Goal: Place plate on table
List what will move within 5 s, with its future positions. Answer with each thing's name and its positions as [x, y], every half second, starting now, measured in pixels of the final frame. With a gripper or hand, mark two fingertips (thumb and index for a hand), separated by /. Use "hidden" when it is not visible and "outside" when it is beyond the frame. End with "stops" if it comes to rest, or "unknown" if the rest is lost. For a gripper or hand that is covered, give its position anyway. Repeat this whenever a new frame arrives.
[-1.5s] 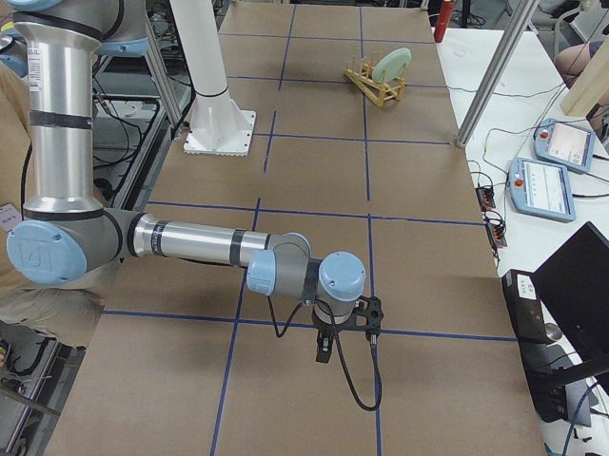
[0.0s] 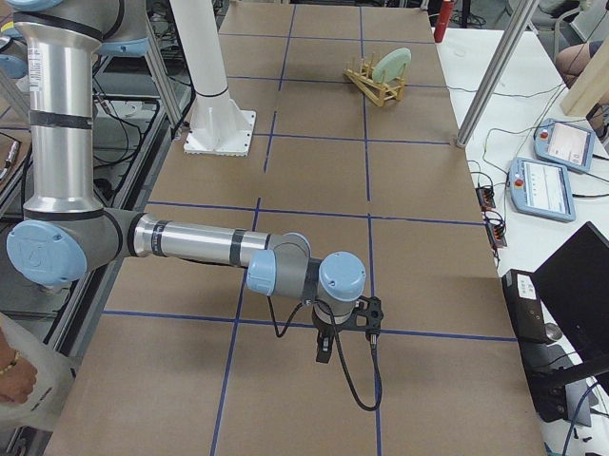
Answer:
pale green plate: [391, 66] [391, 66] [391, 66] [393, 63] [395, 59] [397, 55] [381, 55] [357, 64] [328, 90] [316, 101] [315, 104]
robot's left gripper: [373, 12]/[379, 12] [388, 30]/[398, 25] [397, 43]/[408, 35] [396, 57]/[407, 51] [400, 61]/[405, 58] [405, 47]/[406, 46] [401, 21]/[402, 20] [366, 64]/[367, 64] [335, 101]/[335, 102] [324, 114]/[324, 115] [321, 118]/[321, 119]

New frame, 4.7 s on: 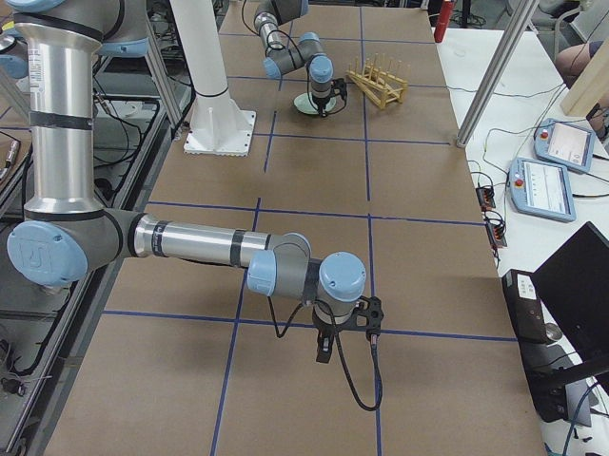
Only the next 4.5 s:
human hand: outside outside outside outside outside outside outside outside [70, 331]/[73, 341] [79, 320]/[81, 332]
robot's left gripper: [321, 117]/[321, 118] [321, 115]/[322, 122] [354, 69]/[357, 84] [382, 3]/[381, 14] outside outside outside/[346, 1] outside stops

